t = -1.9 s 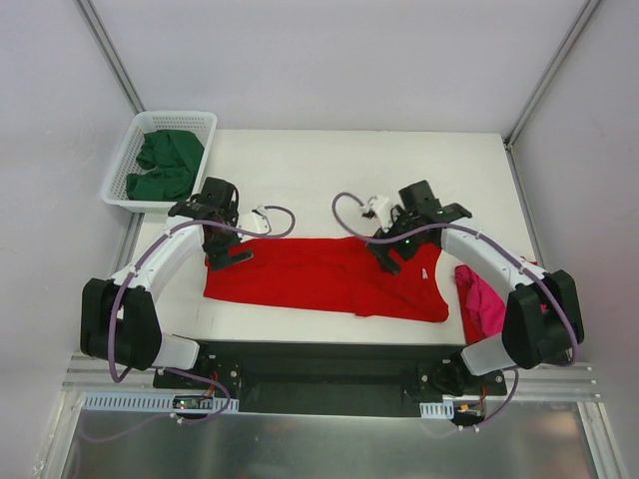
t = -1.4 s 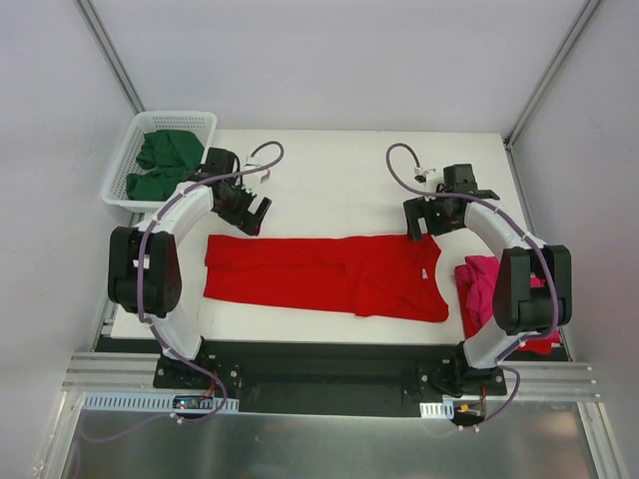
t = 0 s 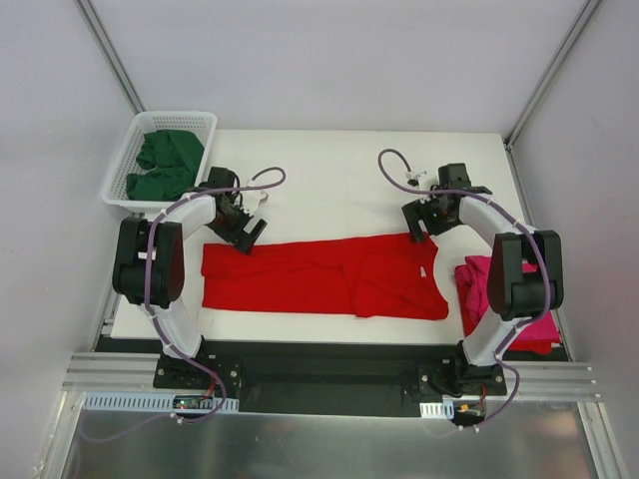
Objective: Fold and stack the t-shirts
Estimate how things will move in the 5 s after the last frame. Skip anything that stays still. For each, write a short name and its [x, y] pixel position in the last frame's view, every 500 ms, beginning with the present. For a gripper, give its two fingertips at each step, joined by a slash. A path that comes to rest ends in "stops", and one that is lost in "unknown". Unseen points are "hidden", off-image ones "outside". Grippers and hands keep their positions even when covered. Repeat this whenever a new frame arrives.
red t-shirt: [332, 277] [328, 276] [327, 276] [327, 276] [326, 274] [329, 269] [334, 261] [338, 257] [340, 256] stops
robot's left gripper: [226, 233]/[249, 252] [212, 227]/[236, 248] [209, 233]/[232, 256] [213, 231]/[234, 254] [226, 242]/[227, 243] [227, 238]/[227, 239] [229, 225]/[230, 226] [232, 224]/[232, 225] [207, 205]/[231, 231] [251, 241]/[268, 269] [268, 246]/[281, 273]
robot's right gripper: [413, 239]/[435, 229] [415, 243]/[435, 233] [412, 248]/[428, 238] [419, 244]/[421, 243] [421, 245]/[422, 245] [428, 241]/[428, 241] [435, 229]/[435, 229] [441, 225]/[441, 225] [432, 228]/[458, 214] [410, 238]/[435, 225] [398, 272]/[419, 256]

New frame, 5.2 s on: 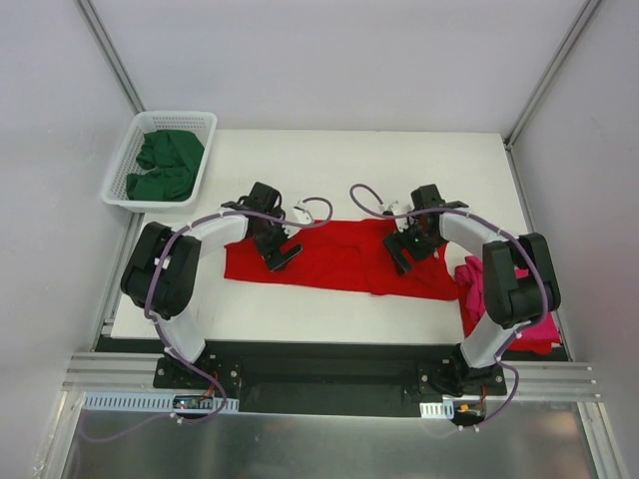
red t-shirt: [344, 255] [346, 251] [345, 254] [345, 254] [344, 253] [341, 254] [340, 258] [338, 260] [339, 258] [339, 252] [337, 244]
robot's left gripper: [272, 242]/[285, 268] [278, 244]/[290, 271] [267, 264]/[279, 292] [261, 265]/[274, 294] [253, 255]/[267, 281] [247, 257]/[262, 282] [243, 268]/[258, 294] [240, 272]/[255, 299] [237, 276]/[253, 302] [237, 277]/[254, 303] [235, 272]/[252, 301]
robot's right gripper: [399, 271]/[419, 256] [397, 258]/[419, 242] [406, 259]/[425, 241] [424, 251]/[445, 233] [423, 247]/[445, 231] [424, 252]/[446, 236] [432, 238]/[453, 219] [430, 232]/[451, 213] [430, 225]/[450, 205] [430, 208]/[447, 186] [415, 185]/[430, 161]

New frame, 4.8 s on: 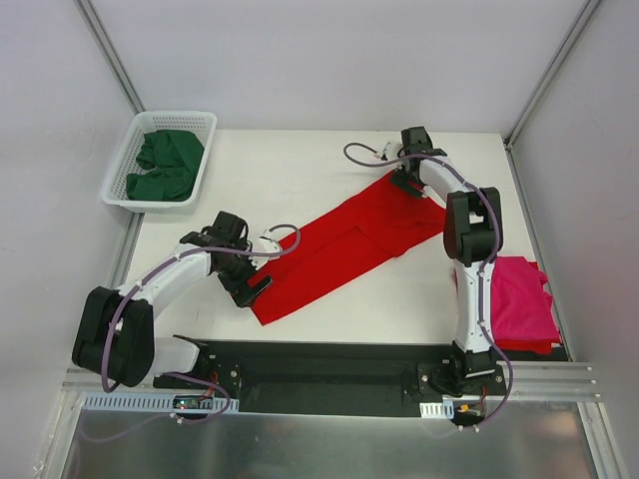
red t-shirt: [338, 245] [334, 242] [333, 241] [333, 241] [333, 241] [333, 241] [333, 241] [338, 244] [348, 247] [359, 250] [364, 250]
robot's left gripper: [236, 277]/[253, 303] [223, 260]/[242, 291] [209, 258]/[231, 287] [207, 257]/[230, 285] [207, 257]/[230, 285] [207, 258]/[230, 286] [205, 257]/[228, 285] stops
robot's right gripper: [421, 191]/[437, 167] [388, 171]/[401, 146] [396, 160]/[409, 135] [369, 186]/[397, 169] [341, 239]/[364, 225] [315, 240]/[337, 219] [314, 258]/[334, 238] [326, 276]/[339, 253] [362, 275]/[365, 250] [374, 263]/[377, 238] [383, 235]/[401, 214]

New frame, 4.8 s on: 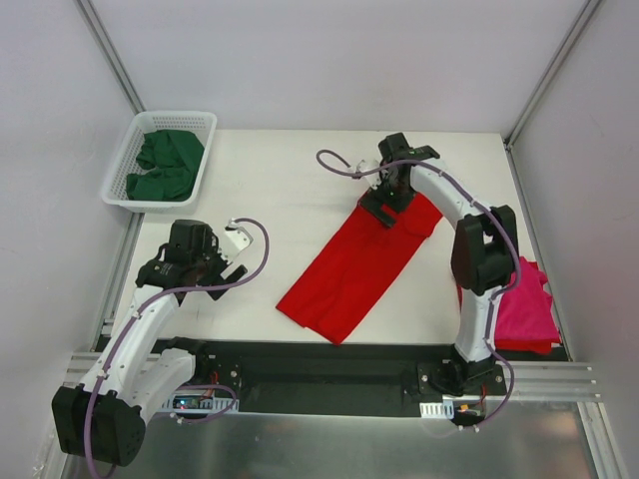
red t-shirt: [365, 251] [361, 248] [358, 244] [350, 245] [347, 246] [347, 247] [345, 249] [349, 254] [359, 261] [376, 267] [377, 267]
robot's right gripper: [386, 227]/[403, 204] [378, 234]/[395, 215] [368, 233]/[372, 207] [354, 235]/[351, 208] [359, 234]/[374, 207] [339, 280]/[359, 261] [332, 288]/[348, 262] [336, 293]/[350, 268] [361, 307]/[371, 280] [384, 310]/[396, 286] [377, 243]/[395, 219]

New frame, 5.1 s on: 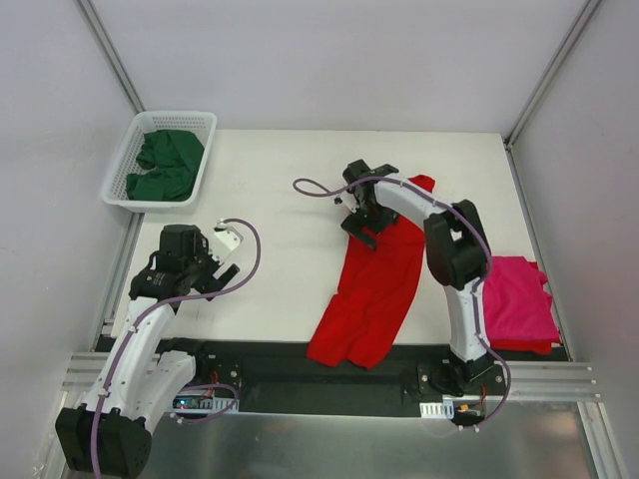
red t-shirt: [377, 267] [372, 248] [365, 231] [363, 228] [363, 228] [362, 228] [361, 229] [370, 244] [374, 250] stops
robot's right gripper: [376, 248]/[394, 225] [368, 225]/[386, 205] [360, 204]/[378, 183] [353, 203]/[377, 188] [344, 237]/[373, 228] [351, 239]/[380, 233] [348, 239]/[374, 229] [371, 268]/[392, 251] [373, 232]/[396, 217] [364, 217]/[387, 207] [358, 219]/[380, 209]

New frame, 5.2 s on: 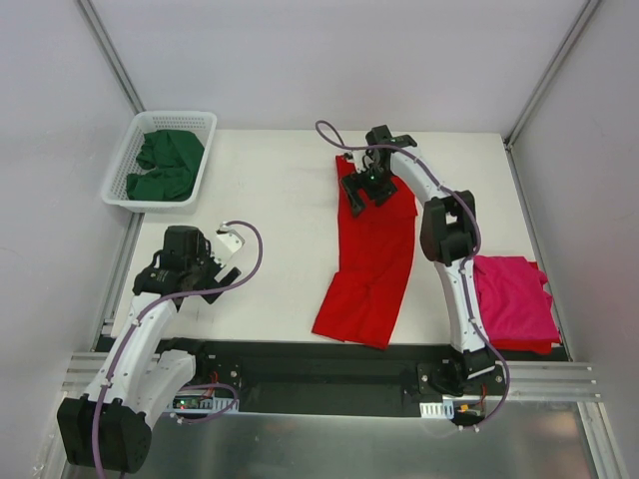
red t-shirt: [371, 249] [367, 247] [367, 247] [367, 247] [367, 246] [363, 235] [360, 229] stops
robot's right gripper: [355, 217]/[376, 206] [345, 197]/[365, 182] [366, 211]/[388, 193] [371, 198]/[392, 176] [369, 210]/[387, 187] [363, 196]/[378, 172] [360, 189]/[376, 164] [356, 238]/[378, 222] [356, 275]/[377, 259] [350, 279]/[369, 259] [351, 282]/[368, 260]

